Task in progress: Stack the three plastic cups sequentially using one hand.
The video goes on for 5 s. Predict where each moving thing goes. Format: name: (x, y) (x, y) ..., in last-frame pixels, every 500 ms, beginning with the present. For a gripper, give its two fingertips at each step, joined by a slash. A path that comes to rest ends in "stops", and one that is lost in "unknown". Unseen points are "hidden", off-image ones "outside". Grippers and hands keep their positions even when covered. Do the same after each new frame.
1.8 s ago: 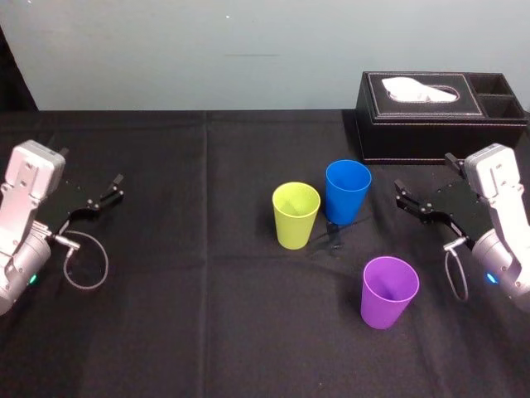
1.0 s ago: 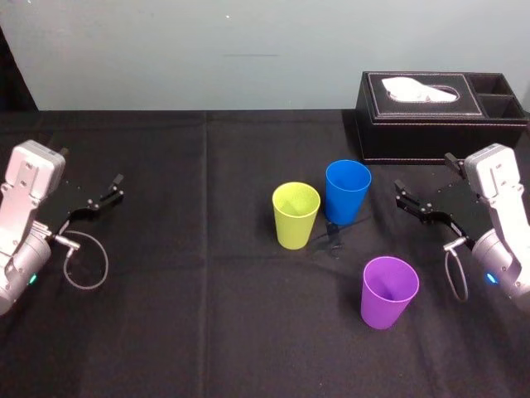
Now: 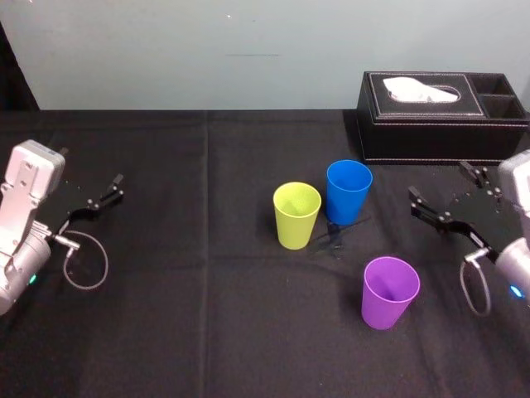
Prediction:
robot's right gripper: (413, 189)/(460, 167) (431, 237)/(471, 204) (447, 293)/(476, 250) (429, 328)/(449, 279) (410, 334)/(428, 285) (394, 338)/(411, 289) (381, 328)/(401, 282) (382, 314)/(404, 271) (369, 307)/(392, 264) (366, 304)/(390, 262) (369, 299)/(387, 267)

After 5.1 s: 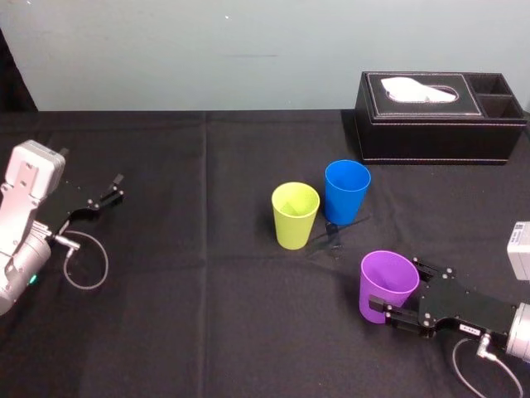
purple plastic cup: (387, 285) (376, 238) (336, 185) (314, 170) (306, 167) (304, 171) (300, 177) (299, 183) (296, 208) stops
robot's right gripper: (369, 298)/(386, 267) (362, 255)/(381, 222) (314, 193)/(336, 163) (291, 173)/(315, 147) (287, 178)/(312, 152) (284, 180)/(308, 154) (281, 185)/(305, 160) (281, 192)/(304, 167) (277, 197)/(309, 163) (300, 186)/(335, 152) (359, 204)/(397, 176)

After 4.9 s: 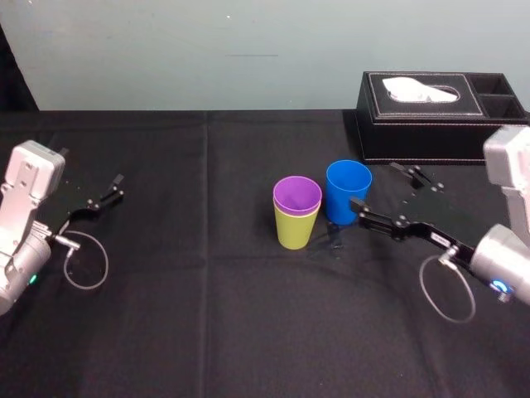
blue plastic cup: (347, 191) (347, 191) (347, 191) (346, 189) (344, 188) (343, 188) (342, 188) (343, 185) (352, 172) (360, 158) (349, 155)
robot's right gripper: (352, 200)/(390, 171) (362, 220)/(400, 197) (352, 212)/(392, 193) (340, 204)/(380, 186) (333, 202)/(372, 183) (330, 201)/(368, 184) (323, 202)/(362, 184) (320, 198)/(358, 181) (325, 195)/(353, 183) (344, 174)/(372, 160) (343, 153)/(370, 134)

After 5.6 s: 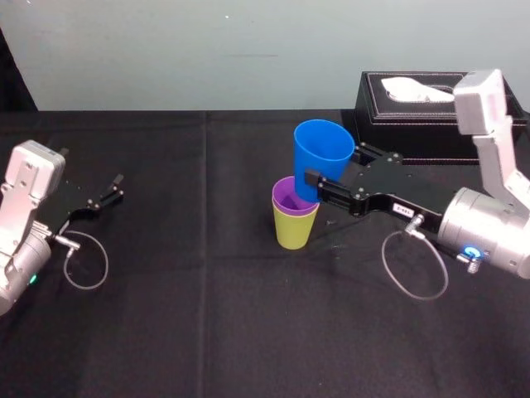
blue plastic cup: (321, 159) (313, 160) (306, 159) (304, 167) (302, 174) (300, 188) (301, 188) (300, 194) (298, 199) (296, 203) (296, 203)
robot's right gripper: (306, 173)/(331, 151) (294, 175)/(320, 154) (292, 171)/(318, 151) (290, 177)/(315, 157) (290, 185)/(315, 165) (288, 201)/(312, 181) (287, 202)/(314, 180) (284, 206)/(318, 178) (288, 193)/(324, 165) (340, 164)/(384, 147) (365, 171)/(412, 158)

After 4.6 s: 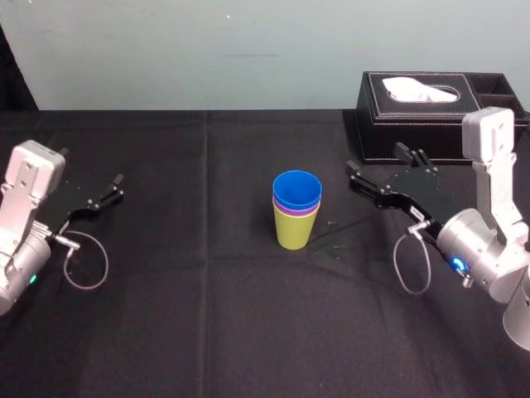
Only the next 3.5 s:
robot's right gripper: (348, 164)/(393, 149) (365, 173)/(412, 159) stops

